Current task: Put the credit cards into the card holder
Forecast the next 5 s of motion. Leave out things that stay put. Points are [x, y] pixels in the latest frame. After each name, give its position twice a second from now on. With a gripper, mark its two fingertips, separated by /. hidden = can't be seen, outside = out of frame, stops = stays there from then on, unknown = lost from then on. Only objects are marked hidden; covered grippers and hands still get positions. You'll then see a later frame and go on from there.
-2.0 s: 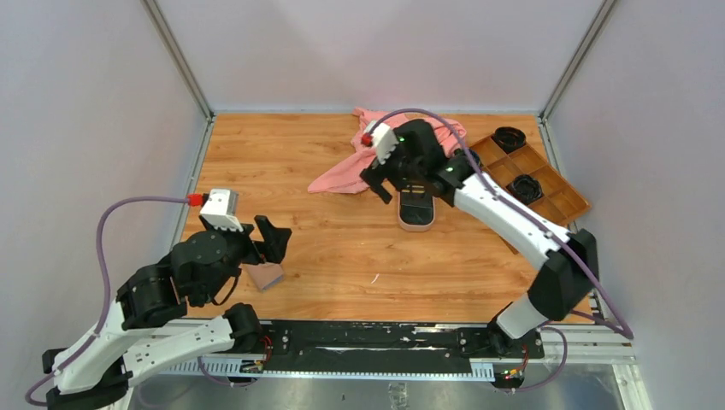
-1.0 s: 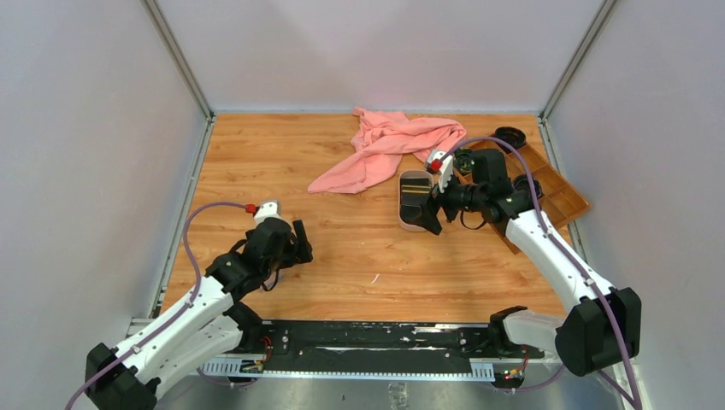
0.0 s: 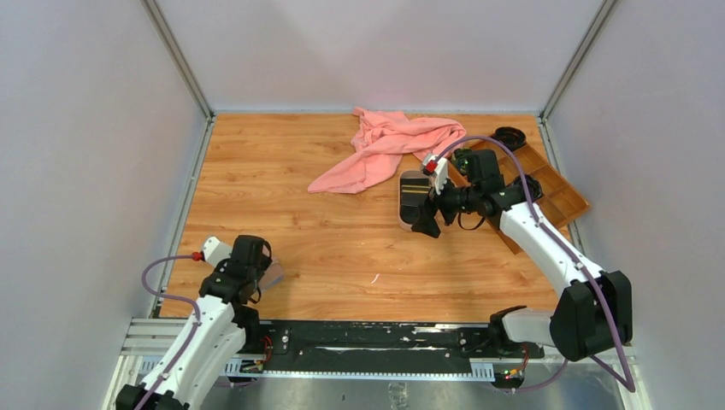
pinkish-brown card holder with clear sleeves: [265, 273] [289, 257] [336, 273] [373, 280] [379, 282] stops
robot's left gripper: [245, 280]/[260, 259] [275, 260]/[279, 254] [323, 268]/[326, 267] [361, 274]/[364, 273] [368, 274]/[370, 274] [368, 275]/[369, 275] [361, 276]/[362, 276] [353, 274]/[365, 271] [350, 274]/[372, 273] stops
robot's right gripper: [412, 227]/[425, 205] [415, 226]/[428, 204] [414, 252]/[415, 223] [412, 279]/[404, 250] [396, 288]/[391, 271] [387, 289]/[385, 274] [381, 277]/[381, 277] [385, 271]/[385, 270] [387, 267]/[387, 266] stops

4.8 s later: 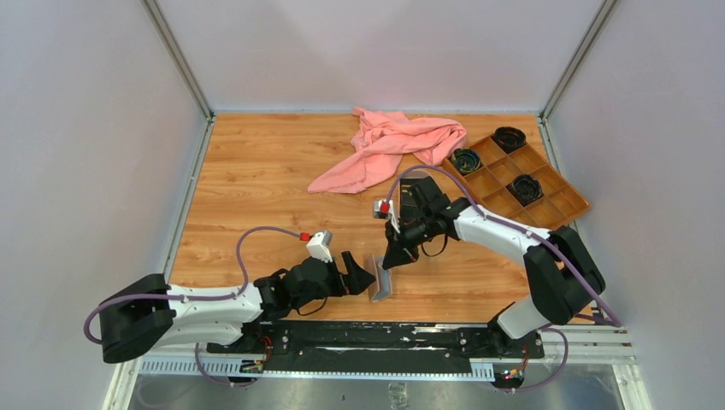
pinkish-brown card holder with clear sleeves: [381, 279] [382, 278] [379, 277] [377, 277] [381, 275] [388, 272] [392, 270] [393, 271] [394, 271] [393, 273] [382, 275]
robot's left gripper: [351, 277]/[374, 276] [352, 276]/[375, 275] [347, 275]/[367, 273] [337, 263]/[353, 263] [350, 269]/[363, 270] [352, 268]/[371, 270] [354, 259]/[370, 262] [358, 265]/[383, 269] [365, 263]/[392, 268] [367, 267]/[387, 269] [363, 273]/[364, 273]
robot's right gripper: [383, 266]/[383, 266] [383, 262]/[383, 262] [384, 259]/[384, 259] [385, 258]/[385, 257] [397, 256]/[398, 255] [401, 260]/[402, 256] [400, 251]/[401, 246] [403, 263]/[403, 263] [391, 271]/[391, 271] [381, 281]/[381, 280] [390, 261]/[390, 260]

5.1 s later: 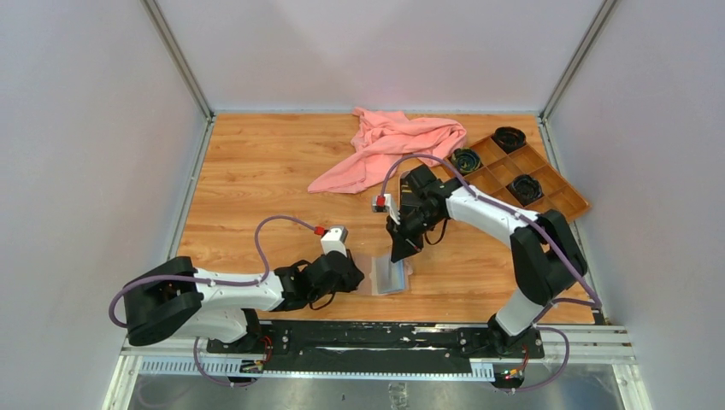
robot's left gripper: [362, 274]/[363, 274] [361, 274]/[362, 274] [360, 276]/[361, 276] [366, 276]/[366, 276] [357, 268]/[370, 269] [373, 265]/[379, 266] [377, 275]/[384, 276] [379, 273]/[387, 275] [379, 274]/[389, 276] [380, 273]/[397, 276] [380, 273]/[397, 275]
robot's right gripper: [392, 261]/[392, 260] [400, 269]/[400, 269] [399, 275]/[400, 273] [393, 274]/[394, 272] [393, 273]/[395, 272] [393, 273]/[395, 272] [393, 272]/[395, 270] [400, 263]/[404, 261] [400, 266]/[404, 263] [396, 268]/[400, 268] [401, 266]/[406, 266]

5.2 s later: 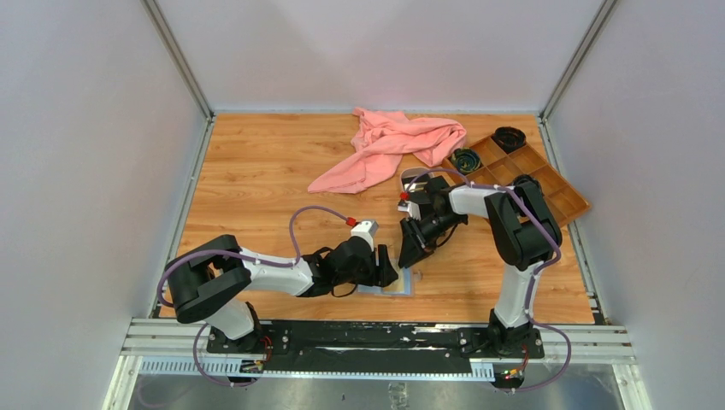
pinkish-brown card holder with clear sleeves: [385, 277] [385, 277] [386, 277] [384, 275] [379, 272] stops
robot's left gripper: [380, 273]/[397, 275] [382, 272]/[404, 275] [382, 272]/[399, 274] [379, 273]/[387, 274] [371, 273]/[374, 272] [361, 267]/[362, 266] [362, 266]/[363, 266] [363, 266]/[364, 266] [364, 266]/[365, 266] [360, 267]/[373, 263] [356, 270]/[377, 266]
robot's right gripper: [400, 265]/[405, 266] [391, 260]/[395, 263] [386, 263]/[389, 266] [401, 250]/[405, 248] [407, 258]/[408, 257] [402, 256]/[404, 256] [389, 268]/[391, 267] [386, 267]/[391, 265] [385, 267]/[390, 267] [375, 259]/[377, 261] [370, 256]/[372, 259]

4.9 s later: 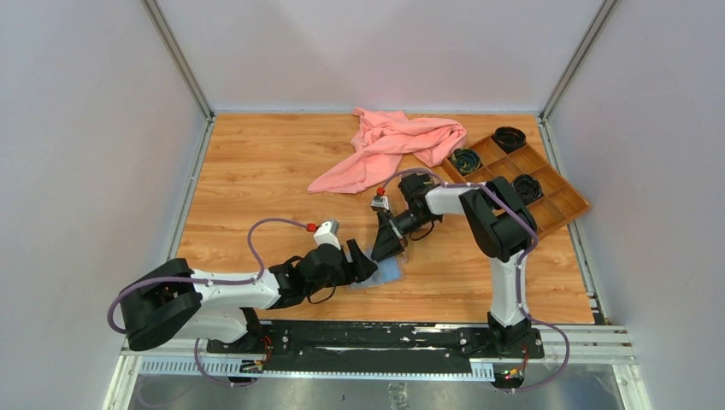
robot's left gripper: [356, 269]/[376, 265] [356, 270]/[379, 267] [356, 271]/[377, 267] [360, 271]/[364, 270] [352, 265]/[366, 264] [331, 248]/[359, 249] [334, 252]/[359, 257] [331, 205]/[360, 215] [302, 200]/[331, 211] [297, 205]/[326, 217] [297, 205]/[325, 217]
robot's right gripper: [371, 257]/[374, 261] [366, 255]/[369, 259] [362, 264]/[364, 266] [367, 264]/[369, 265] [387, 260]/[389, 257] [390, 262]/[391, 258] [391, 256]/[391, 250] [410, 214]/[414, 184] [415, 198]/[413, 169] [420, 205]/[418, 185] [420, 205]/[420, 185]

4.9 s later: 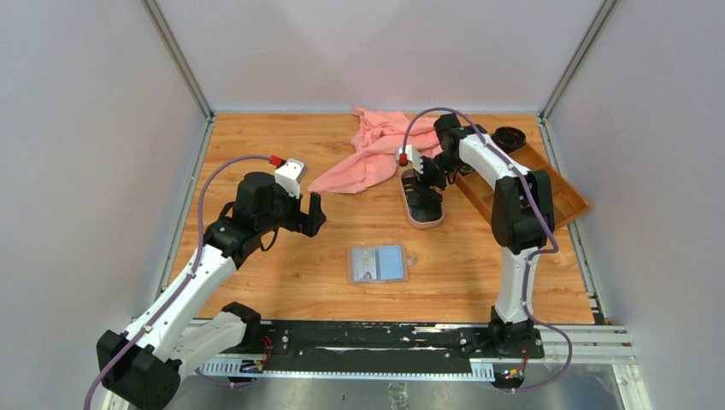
black credit card: [419, 181] [419, 181] [419, 181] [419, 180] [419, 179] [420, 177] [421, 175] [413, 212] [400, 239] stops
robot's left gripper: [297, 205]/[325, 217] [297, 205]/[325, 217] [297, 205]/[325, 217] [297, 205]/[325, 217] [297, 205]/[325, 217] [297, 205]/[326, 218] [297, 205]/[326, 218] [327, 216]/[349, 229] [346, 243]/[362, 253] [354, 243]/[364, 249] [363, 242]/[370, 244]
robot's right gripper: [421, 205]/[420, 185] [419, 208]/[419, 191] [418, 203]/[418, 196] [417, 193]/[417, 193] [419, 179]/[419, 179] [424, 174]/[424, 174] [425, 168]/[425, 168] [416, 208]/[416, 208] [405, 231]/[405, 231] stops

